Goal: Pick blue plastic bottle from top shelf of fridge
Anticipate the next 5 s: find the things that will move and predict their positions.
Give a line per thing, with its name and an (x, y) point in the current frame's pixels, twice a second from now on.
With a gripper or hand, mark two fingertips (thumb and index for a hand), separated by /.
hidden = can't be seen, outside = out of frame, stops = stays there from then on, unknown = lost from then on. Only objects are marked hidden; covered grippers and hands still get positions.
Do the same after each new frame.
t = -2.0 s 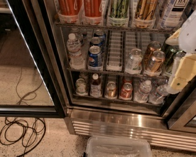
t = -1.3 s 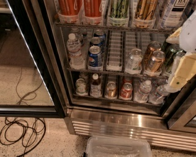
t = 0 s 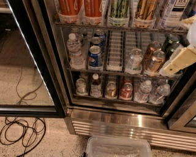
robot gripper: (161, 73)/(180, 23) (159, 72)/(180, 23) (155, 68)/(181, 22) (151, 62)/(183, 17) (147, 56)/(185, 11) (144, 52)/(186, 8) (143, 52)/(186, 9) (143, 47)/(192, 18) (140, 38)/(190, 17) (140, 35)/(190, 16) (139, 29)/(187, 13)

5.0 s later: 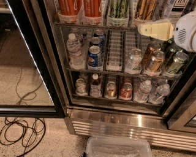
robot gripper: (139, 29)/(187, 13) (136, 23)/(183, 11) (139, 18)/(183, 8) (143, 13)/(185, 6) (147, 11)/(188, 6) (151, 11)/(190, 6) (155, 12)/(192, 9) (154, 12)/(190, 10) (153, 10)/(188, 9) (155, 8)/(189, 8) (156, 6)/(190, 7)

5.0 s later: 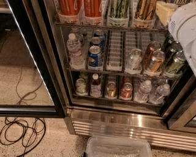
blue-labeled plastic tea bottle: (173, 11) (173, 11) (173, 11) (173, 11) (173, 11) (173, 11) (173, 11) (173, 11) (174, 8) (175, 5) (177, 2)
robot gripper: (156, 6)/(190, 7) (157, 5)/(189, 6) (157, 3)/(188, 5) (159, 3)/(186, 4) (161, 4)/(185, 5) (161, 4)/(184, 6) (162, 5)/(183, 7) (162, 5)/(183, 7) (164, 3)/(185, 4) (167, 1)/(187, 1) (175, 0)/(191, 0)

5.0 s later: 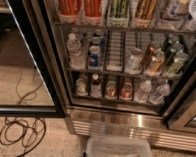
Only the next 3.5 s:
blue-labeled plastic tea bottle: (177, 2) (178, 4) (177, 6) (183, 25) (188, 37) (188, 43) (184, 47) (176, 49)
robot gripper: (175, 0)/(191, 0) (175, 0)/(192, 0) (171, 0)/(188, 0) (172, 23)/(190, 17) (177, 38)/(193, 31) (177, 45)/(193, 37) (175, 49)/(190, 42) (164, 56)/(182, 46)
human hand: outside outside outside outside outside outside (190, 65)/(162, 74) (177, 65)/(154, 70)

